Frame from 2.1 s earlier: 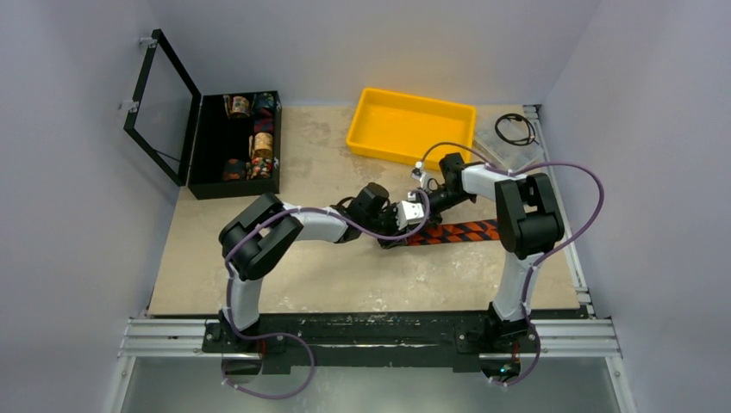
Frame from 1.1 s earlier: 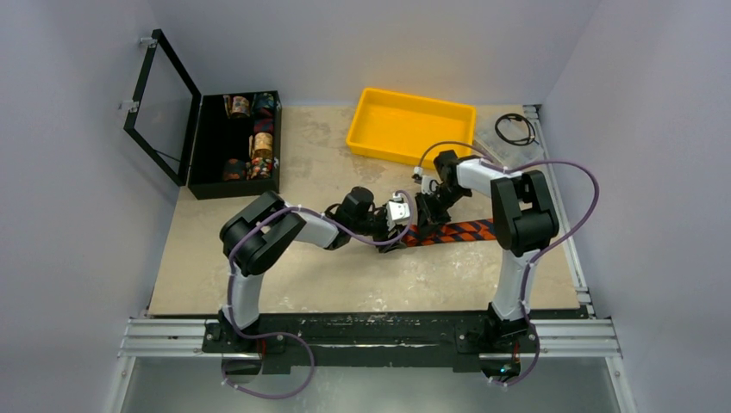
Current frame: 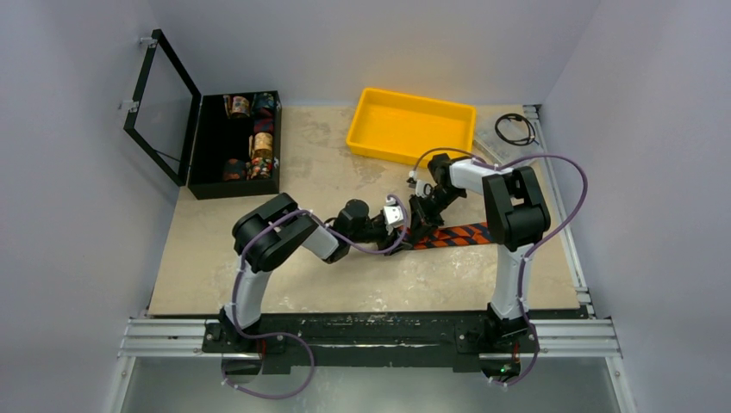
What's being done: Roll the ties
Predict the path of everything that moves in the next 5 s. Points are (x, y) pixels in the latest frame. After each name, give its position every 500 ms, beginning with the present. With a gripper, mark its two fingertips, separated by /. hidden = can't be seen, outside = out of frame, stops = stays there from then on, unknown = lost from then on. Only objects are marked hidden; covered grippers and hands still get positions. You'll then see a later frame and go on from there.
orange and navy striped tie: (452, 236) (452, 236) (453, 233) (455, 232) (456, 230) (456, 232) (449, 235) (441, 233) (433, 227) stops
robot's left gripper: (409, 234)/(413, 245) (410, 235)/(413, 245) (406, 235)/(409, 245) (407, 232)/(410, 241) (408, 229)/(409, 239) (407, 230)/(408, 240) (401, 230)/(403, 243) (397, 231)/(400, 244) (385, 230)/(390, 248) (394, 229)/(398, 236) (394, 228)/(397, 237)
robot's right gripper: (410, 244)/(410, 244) (410, 244)/(410, 244) (412, 236)/(417, 236) (422, 218)/(432, 220) (410, 226)/(417, 230) (412, 228)/(413, 229) (413, 235)/(413, 235) (404, 237)/(404, 237) (396, 233)/(396, 233) (397, 233)/(397, 233) (410, 220)/(413, 220)

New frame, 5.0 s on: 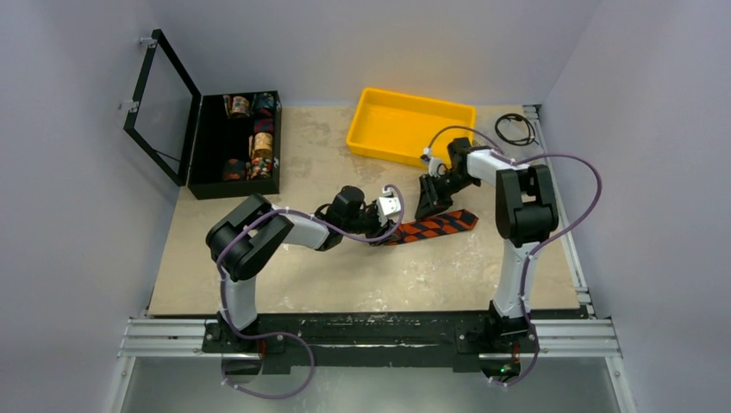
robot's right gripper: (415, 219)/(417, 219) (409, 220)/(411, 220) (407, 235)/(407, 235) (404, 237)/(404, 237) (400, 236)/(403, 237) (393, 225)/(400, 227) (391, 234)/(391, 234) (396, 236)/(396, 236) (400, 237)/(400, 237) (401, 237)/(401, 237) (416, 231)/(422, 232)

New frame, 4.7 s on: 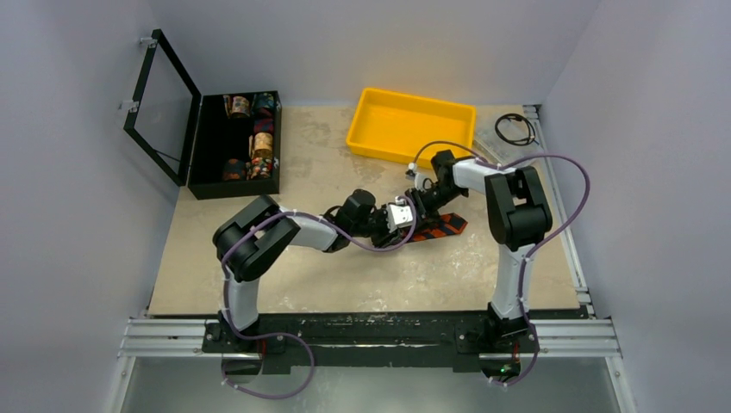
robot's left gripper: (398, 229)/(401, 240) (398, 230)/(400, 240) (397, 230)/(399, 240) (399, 229)/(401, 241) (402, 227)/(407, 241) (405, 225)/(412, 243) (413, 225)/(418, 239) (414, 226)/(418, 239) (402, 228)/(406, 239) stops
robot's right gripper: (404, 235)/(408, 236) (417, 225)/(425, 226) (405, 225)/(411, 227) (409, 229)/(409, 229) (416, 232)/(416, 232) (416, 233)/(416, 233) (415, 233)/(415, 233) (415, 232)/(415, 232) (409, 228)/(414, 227) (413, 216)/(421, 218) (407, 228)/(413, 231)

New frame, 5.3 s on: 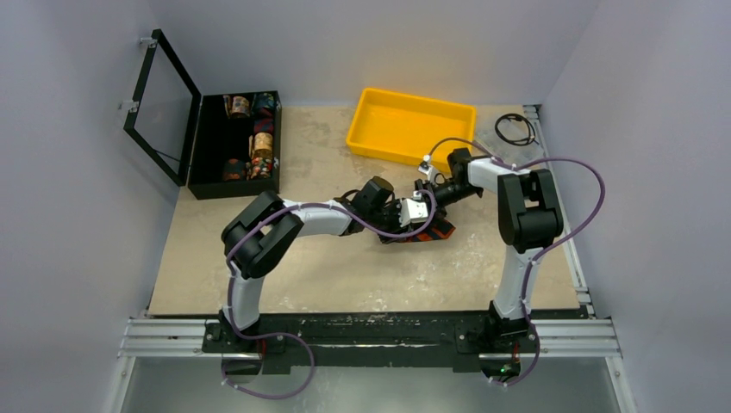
robot's left gripper: (402, 227)/(404, 239) (402, 228)/(404, 238) (410, 224)/(412, 237) (412, 224)/(416, 241) (414, 225)/(418, 239) (417, 225)/(421, 237) (407, 234)/(412, 246) stops
robot's right gripper: (405, 224)/(411, 228) (409, 228)/(409, 228) (418, 233)/(418, 233) (419, 234)/(419, 234) (418, 235)/(418, 235) (417, 235)/(417, 235) (408, 244)/(408, 244) (407, 244)/(408, 244) (411, 239)/(416, 240) (415, 224)/(425, 225) (406, 229)/(410, 230)

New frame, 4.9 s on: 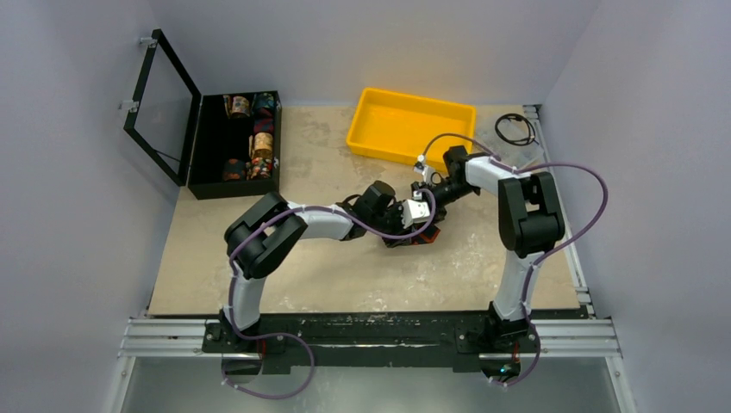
orange and navy striped tie: (419, 234) (417, 235) (415, 236) (413, 235) (412, 235) (409, 235) (406, 234) (404, 234) (404, 232) (400, 227) (392, 184)
robot's left gripper: (405, 232)/(408, 242) (405, 231)/(407, 242) (405, 229)/(408, 241) (405, 230)/(407, 241) (404, 230)/(405, 240) (403, 229)/(405, 240) (403, 229)/(405, 240) (399, 229)/(402, 248) (406, 233)/(407, 241) (385, 212)/(392, 236) (317, 152)/(339, 166)
robot's right gripper: (406, 228)/(412, 229) (409, 231)/(409, 231) (411, 233)/(412, 233) (412, 234)/(419, 235) (423, 229)/(440, 231) (409, 230)/(419, 235) (408, 231)/(410, 232) (408, 232)/(408, 232) (408, 231)/(408, 231) (407, 225)/(407, 225) (402, 186)/(402, 186)

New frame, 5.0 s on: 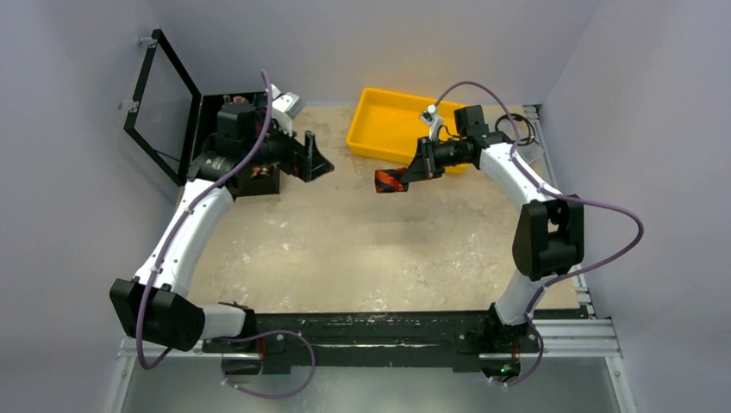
orange and navy striped tie: (392, 180) (363, 163) (350, 165) (346, 166) (346, 166) (339, 165) (304, 150) (241, 129) (235, 128) (233, 136) (233, 149)
robot's left gripper: (311, 154)/(333, 166) (322, 179)/(335, 181) (334, 177)/(345, 177) (348, 167)/(353, 166) (349, 168)/(352, 167) (345, 171)/(349, 170) (289, 136)/(298, 135) (238, 132)/(249, 130) (228, 125)/(237, 131) (234, 146)/(243, 148) (235, 155)/(245, 155)
robot's right gripper: (401, 181)/(401, 181) (375, 164)/(375, 164) (361, 167)/(361, 167) (357, 168)/(357, 168) (357, 167)/(357, 167) (358, 172)/(361, 169) (382, 154)/(393, 151) (384, 161)/(395, 156) (385, 166)/(398, 160) stops

